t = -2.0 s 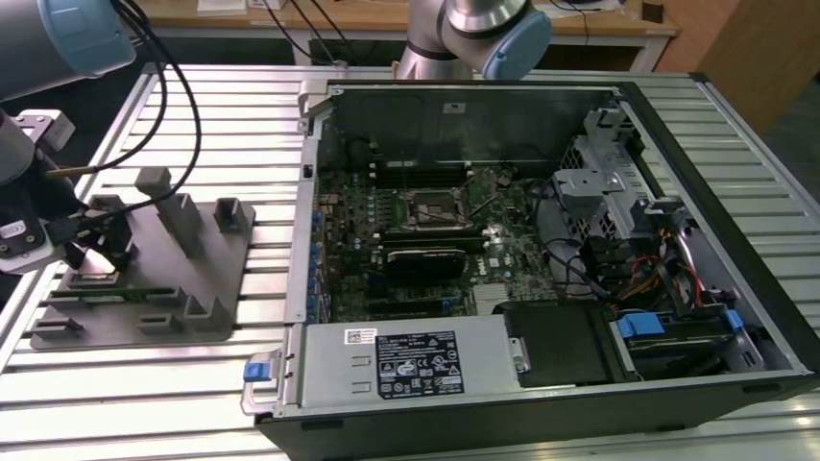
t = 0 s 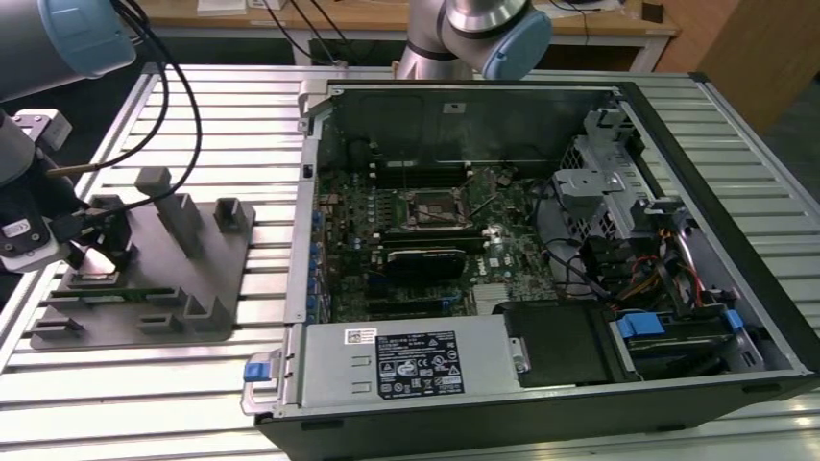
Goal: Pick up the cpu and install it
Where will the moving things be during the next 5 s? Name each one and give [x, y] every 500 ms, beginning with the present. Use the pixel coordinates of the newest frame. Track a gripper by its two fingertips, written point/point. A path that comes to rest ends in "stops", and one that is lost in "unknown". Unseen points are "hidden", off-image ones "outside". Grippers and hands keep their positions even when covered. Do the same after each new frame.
silver CPU chip: [99, 262] [99, 262] [97, 261] [95, 258] [91, 255] [86, 250] [81, 245] [75, 239] [69, 233] [63, 227] [55, 219]
gripper: [122, 264]/[83, 266] [121, 264]/[84, 266] [121, 264]/[84, 266] [118, 261]/[81, 262] [115, 258]/[78, 259] [111, 254]/[74, 255] [107, 249]/[68, 250] [102, 243]/[62, 244] [96, 237]/[56, 238] [90, 229]/[49, 231] [82, 220]/[40, 221]

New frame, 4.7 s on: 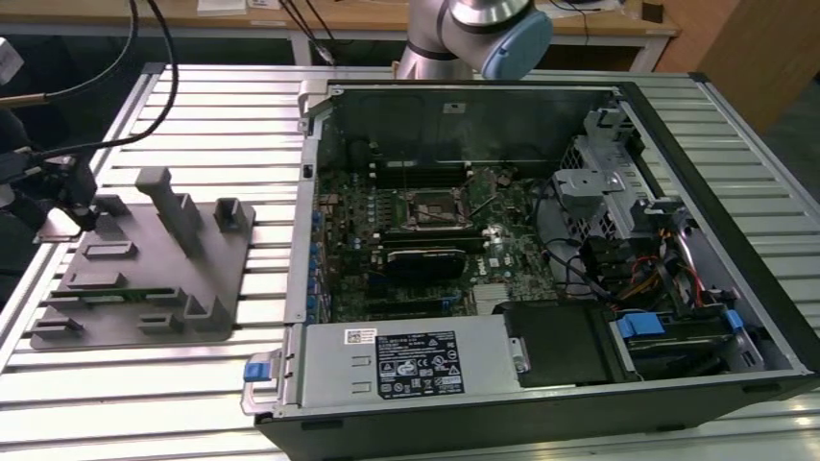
silver CPU chip: [60, 224] [51, 215] [38, 201] [22, 183] [15, 172] [7, 161] [0, 150] [0, 145] [0, 143] [1, 143] [11, 143]
gripper: [87, 226]/[46, 227] [79, 216]/[36, 218] [62, 197]/[18, 198] [56, 188]/[10, 190] [47, 178]/[1, 180] [38, 166]/outside [30, 156]/outside [24, 150]/outside [25, 150]/outside [32, 150]/outside [43, 149]/outside

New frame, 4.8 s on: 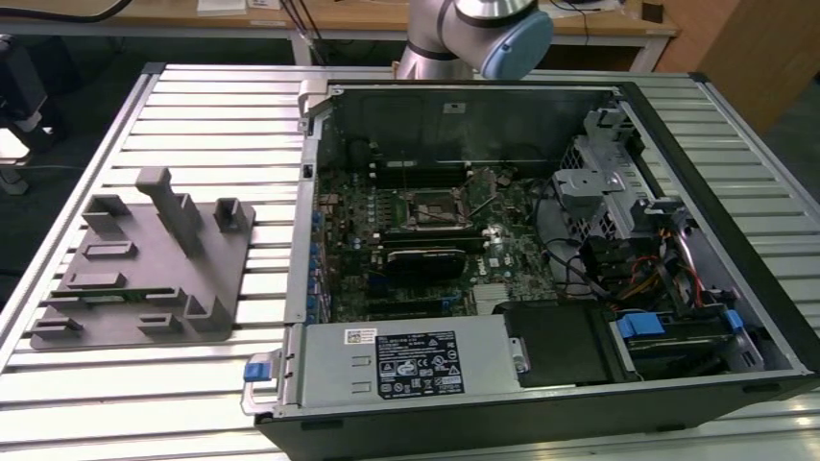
silver CPU chip: [6, 143] [18, 143] [36, 143] [55, 143] [77, 143] [98, 143] [117, 143] [137, 143] [157, 142] [177, 142] [197, 141]
gripper: [38, 149]/outside [51, 149]/[2, 151] [68, 149]/[18, 151] [86, 149]/[37, 151] [107, 149]/[58, 151] [126, 148]/[78, 151] [145, 148]/[97, 150] [163, 148]/[115, 150] [182, 148]/[135, 150] [203, 148]/[156, 150] [225, 147]/[178, 149]

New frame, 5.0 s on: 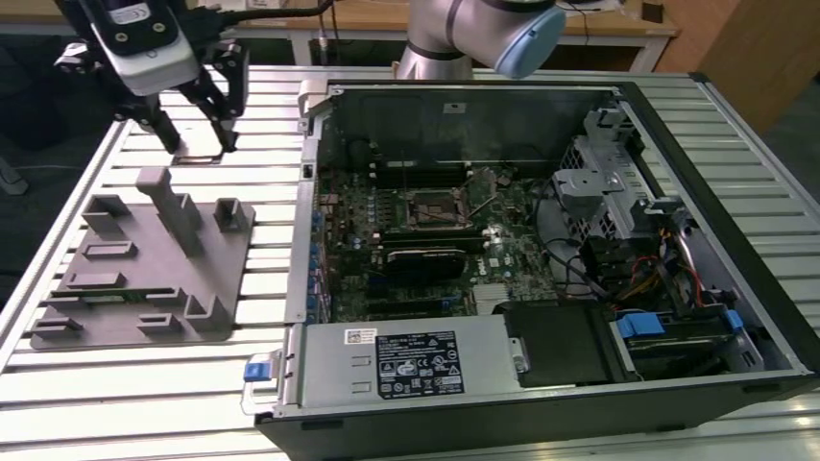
silver CPU chip: [197, 141] [221, 141] [245, 141] [268, 141] [292, 141] [315, 141] [339, 141] [360, 141] [376, 142] [389, 142] [400, 143]
gripper: [225, 147]/[178, 149] [246, 147]/[200, 149] [269, 147]/[222, 149] [293, 147]/[246, 149] [315, 146]/[270, 148] [338, 146]/[293, 148] [360, 146]/[315, 148] [381, 146]/[336, 148] [397, 146]/[352, 148] [409, 147]/[365, 148] [419, 147]/[376, 148]

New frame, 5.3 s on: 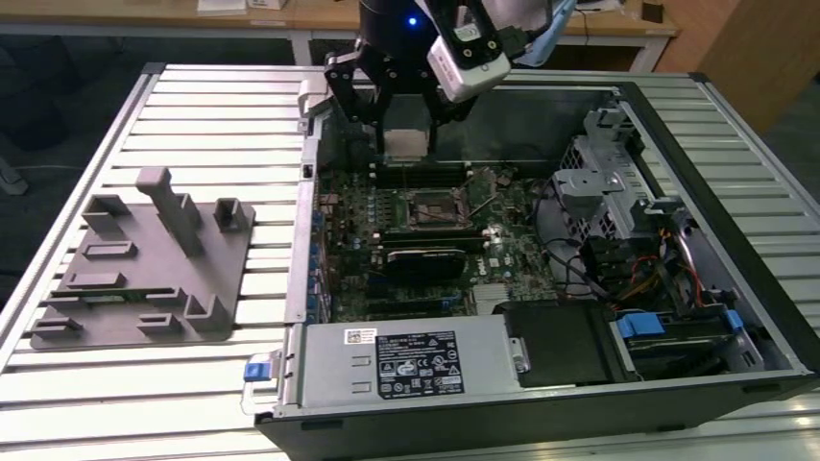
silver CPU chip: [406, 143] [417, 145] [426, 147] [432, 151] [438, 155] [444, 159] [446, 162] [447, 166] [446, 169] stops
gripper: [424, 148]/[382, 149] [435, 150]/[393, 151] [445, 152]/[404, 153] [452, 156]/[412, 156] [458, 159]/[418, 159] [462, 162]/[422, 163] [462, 166]/[424, 167] [463, 170]/[425, 170] [462, 173]/[425, 173] stops

